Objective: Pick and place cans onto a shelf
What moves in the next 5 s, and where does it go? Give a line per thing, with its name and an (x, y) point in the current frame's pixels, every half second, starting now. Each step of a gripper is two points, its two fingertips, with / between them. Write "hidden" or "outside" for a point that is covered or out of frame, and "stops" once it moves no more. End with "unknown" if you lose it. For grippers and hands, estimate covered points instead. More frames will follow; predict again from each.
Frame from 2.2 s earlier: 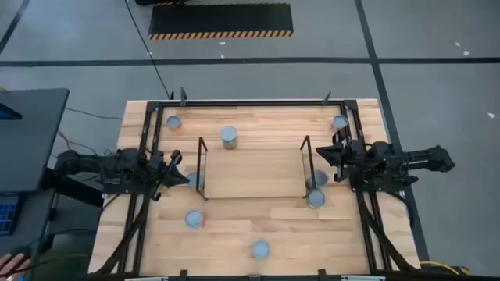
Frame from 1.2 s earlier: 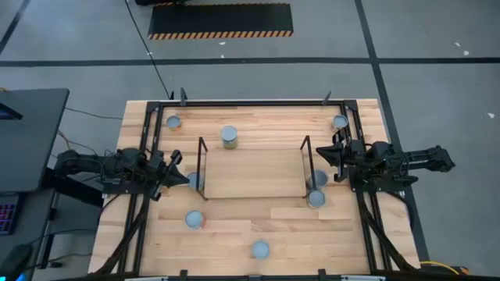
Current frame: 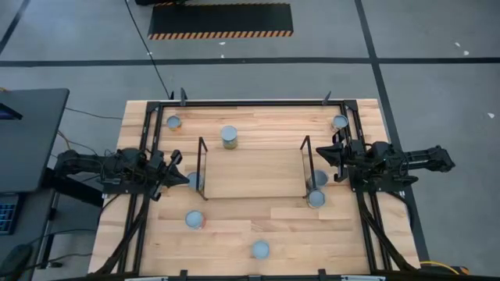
robot's right gripper: (315, 150)/(315, 148) (318, 147)/(318, 146) (322, 148)/(322, 141) (329, 175)/(321, 161) (325, 178)/(324, 161) (319, 183)/(320, 166) (319, 188)/(319, 170) (320, 191)/(320, 173) stops

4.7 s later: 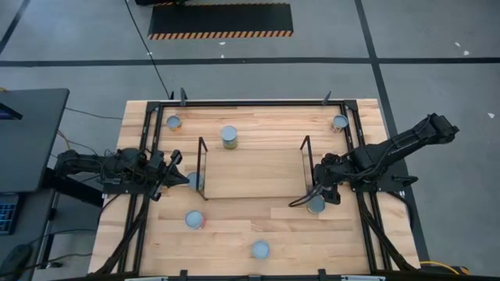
tin can with pale label: (317, 183) (312, 166) (306, 149) (301, 133) (293, 142) (285, 151) stops
robot's right gripper: (320, 195)/(320, 175) (322, 192)/(323, 176) (338, 178)/(335, 160) (304, 142)/(311, 124) (276, 154)/(289, 142) (278, 152)/(295, 149) (278, 152)/(295, 152) (279, 150)/(299, 149) (279, 140)/(298, 137) (236, 132)/(246, 125) (215, 139)/(224, 124)

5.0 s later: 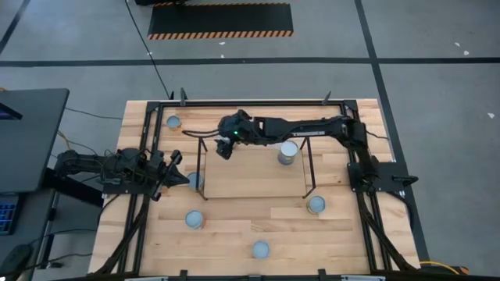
yellow and teal corn can: (229, 137) (229, 137) (230, 137) (228, 139) (224, 141) (217, 142) (209, 143) (202, 143) stops
robot's left gripper: (189, 181)/(189, 182) (189, 181)/(189, 182) (189, 181)/(189, 182) (189, 181)/(189, 182) (189, 181)/(189, 182) (189, 181)/(189, 182) (189, 181)/(189, 182) (190, 182)/(190, 183) (190, 182)/(190, 183) (190, 183)/(190, 183) (193, 158)/(193, 158)
robot's right gripper: (215, 139)/(224, 124) (220, 138)/(227, 121) (224, 140)/(231, 124) (223, 142)/(230, 125) (223, 147)/(229, 130) (220, 145)/(229, 135) (215, 144)/(225, 142) (212, 142)/(217, 141) (217, 136)/(221, 133) (244, 143)/(248, 138) (268, 145)/(272, 139)

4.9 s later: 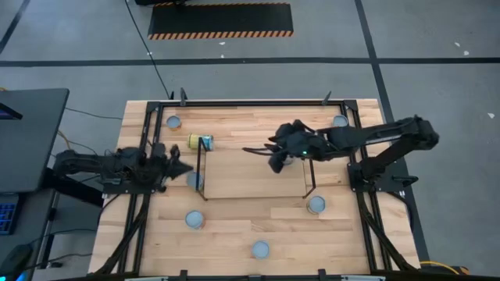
yellow and teal corn can: (200, 143) (200, 143) (200, 143) (200, 143) (202, 144) (199, 144) (189, 142) (178, 140) stops
robot's left gripper: (193, 167)/(193, 168) (188, 129)/(189, 131) (175, 122)/(179, 136) (191, 133)/(191, 148) (196, 138)/(196, 153) (194, 140)/(195, 151) (183, 128)/(185, 138) (178, 127)/(180, 135) (168, 123)/(178, 134) (167, 125)/(177, 135) (170, 132)/(177, 141)
robot's right gripper: (265, 144)/(269, 139) (271, 145)/(275, 139) (279, 155)/(283, 145) (281, 159)/(285, 148) (282, 161)/(286, 150) stops

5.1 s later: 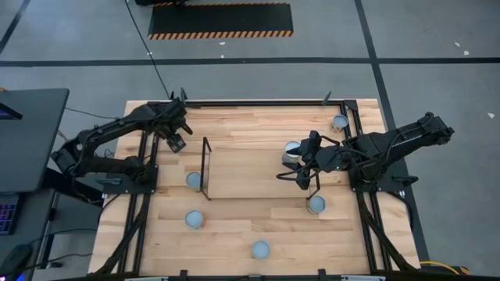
yellow and teal corn can: (177, 140) (177, 140) (175, 134) (189, 122) (204, 109) (209, 116) (216, 122) (228, 126) (229, 126) (238, 142) (258, 159)
robot's left gripper: (171, 132)/(176, 140) (175, 137)/(175, 137) (173, 129)/(173, 129) (179, 106)/(179, 106) (191, 111)/(191, 111) (196, 120)/(196, 120) (201, 124)/(201, 124) (213, 126)/(213, 126) (213, 122)/(213, 124) (200, 109)/(200, 127) (205, 130)/(202, 149)
robot's right gripper: (282, 164)/(286, 153) (282, 164)/(286, 153) (282, 163)/(285, 151) (249, 150)/(254, 134) (228, 137)/(239, 118) (224, 141)/(234, 123) (223, 140)/(231, 122) (225, 130)/(234, 113) (225, 132)/(234, 117) (235, 146)/(238, 130) (270, 181)/(261, 166)

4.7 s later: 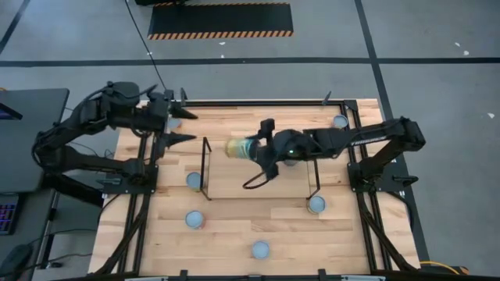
yellow and teal corn can: (242, 149) (269, 165) (291, 178) (294, 180) stops
robot's left gripper: (198, 119)/(197, 138) (208, 131)/(205, 150) (213, 132)/(210, 151) stops
robot's right gripper: (248, 158)/(246, 140) (284, 185)/(271, 174) (301, 184)/(285, 179) (303, 183)/(287, 179) (304, 182)/(287, 176) (306, 185)/(288, 179) (301, 191)/(290, 184) (294, 189)/(293, 188) (298, 182)/(298, 182) (295, 172)/(295, 172) (293, 164)/(293, 164)

